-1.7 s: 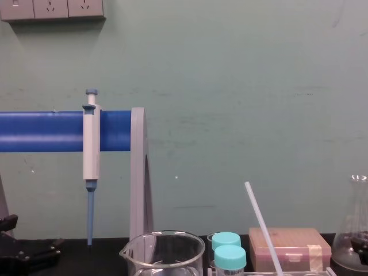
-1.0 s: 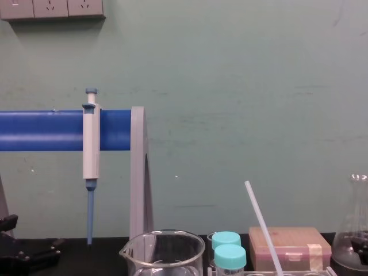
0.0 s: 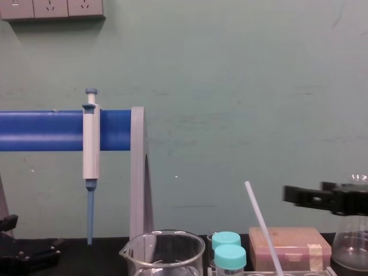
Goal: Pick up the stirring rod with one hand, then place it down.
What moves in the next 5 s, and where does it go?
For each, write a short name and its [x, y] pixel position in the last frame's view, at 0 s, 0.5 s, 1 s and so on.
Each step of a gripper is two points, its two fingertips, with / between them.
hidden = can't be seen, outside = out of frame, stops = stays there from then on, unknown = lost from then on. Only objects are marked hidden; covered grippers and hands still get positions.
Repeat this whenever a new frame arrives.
white translucent stirring rod: [274, 257] [274, 257] [274, 257] [274, 257] [274, 256] [273, 253] [268, 228] [275, 171] [294, 130] [302, 116] [303, 119]
right black gripper: [286, 194]/[323, 189] [236, 205]/[273, 199] [224, 217]/[261, 210] [230, 216]/[256, 211] [236, 214]/[251, 211] [241, 209]/[247, 207] [239, 182]/[246, 180] [249, 125]/[256, 123] [271, 83]/[280, 81] [280, 68]/[289, 66] [281, 71]/[289, 69]

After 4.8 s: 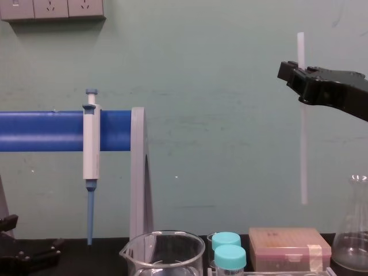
white translucent stirring rod: [302, 118] [303, 119] [305, 122] [305, 123] [305, 125] [305, 127] [304, 134] [300, 164] [293, 198] [286, 196] [287, 207]
right black gripper: [281, 71]/[289, 68] [281, 71]/[290, 70] [282, 74]/[291, 72] [282, 75]/[290, 72] [282, 77]/[290, 75] [281, 80]/[290, 77] [280, 87]/[289, 85] [275, 117]/[283, 115] [269, 148]/[276, 146] [263, 146]/[271, 144] [263, 157]/[271, 154]

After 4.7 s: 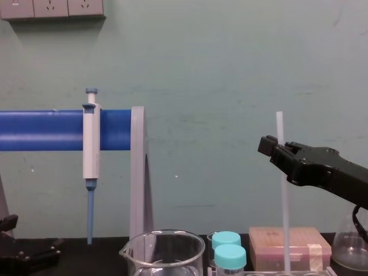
white translucent stirring rod: [284, 195] [289, 214] [289, 225] [286, 229] [284, 233] [282, 240] [278, 246] [274, 248] [271, 253] [270, 256] [270, 256]
right black gripper: [261, 145]/[269, 143] [265, 164]/[273, 162] [265, 174]/[273, 172] [263, 178]/[270, 175] [260, 182]/[268, 179] [258, 190]/[265, 187] [254, 196]/[264, 193] [245, 198]/[270, 190] [240, 200]/[274, 189] [269, 178]/[309, 171] [299, 173]/[340, 169]

